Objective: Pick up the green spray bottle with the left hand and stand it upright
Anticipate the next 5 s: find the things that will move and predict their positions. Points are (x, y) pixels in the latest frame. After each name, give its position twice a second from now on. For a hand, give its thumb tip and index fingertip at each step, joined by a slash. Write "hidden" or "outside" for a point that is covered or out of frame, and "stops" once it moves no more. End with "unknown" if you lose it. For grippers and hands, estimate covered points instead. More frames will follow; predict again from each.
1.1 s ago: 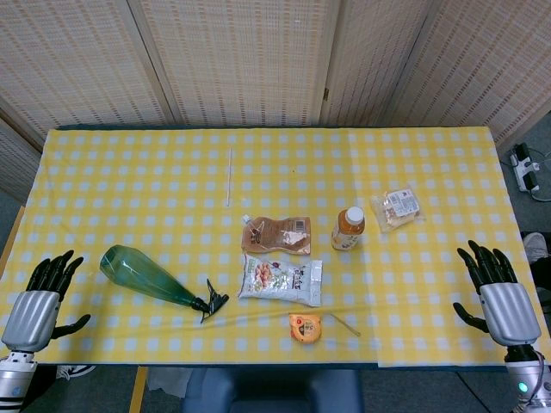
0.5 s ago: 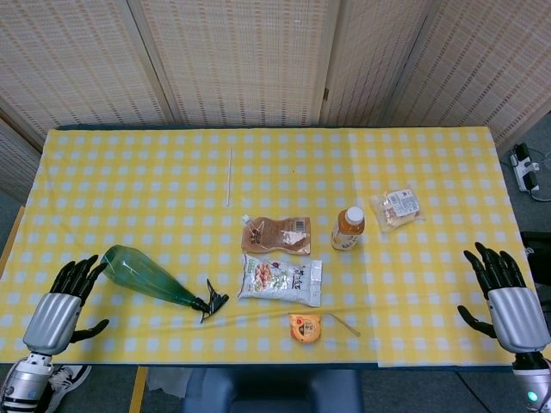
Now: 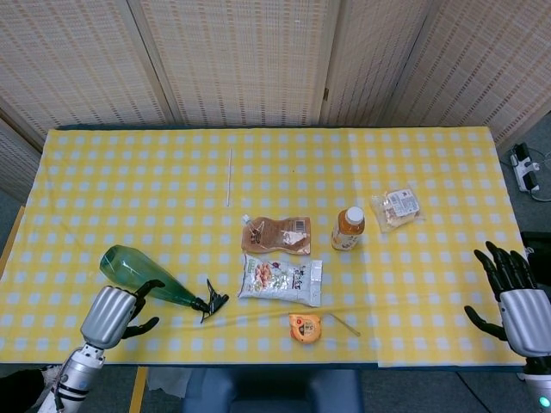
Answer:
green spray bottle: (153, 280) (153, 280) (153, 280) (147, 278) (151, 268) (139, 236) (134, 246) stops
left robot hand: (158, 318)/(164, 285) (170, 313)/(180, 284) (183, 309)/(195, 285) (178, 305)/(188, 284) (176, 290)/(181, 271) (135, 249)/(126, 230) (127, 246)/(109, 221) (127, 247)/(107, 220) (127, 246)/(109, 218) (121, 248)/(105, 216) (113, 261)/(94, 217)
right robot hand: (465, 306)/(474, 250) (471, 305)/(484, 248) (493, 304)/(515, 246) (499, 310)/(522, 250) (493, 311)/(512, 252) (491, 314)/(509, 254) (488, 314)/(505, 255) stops

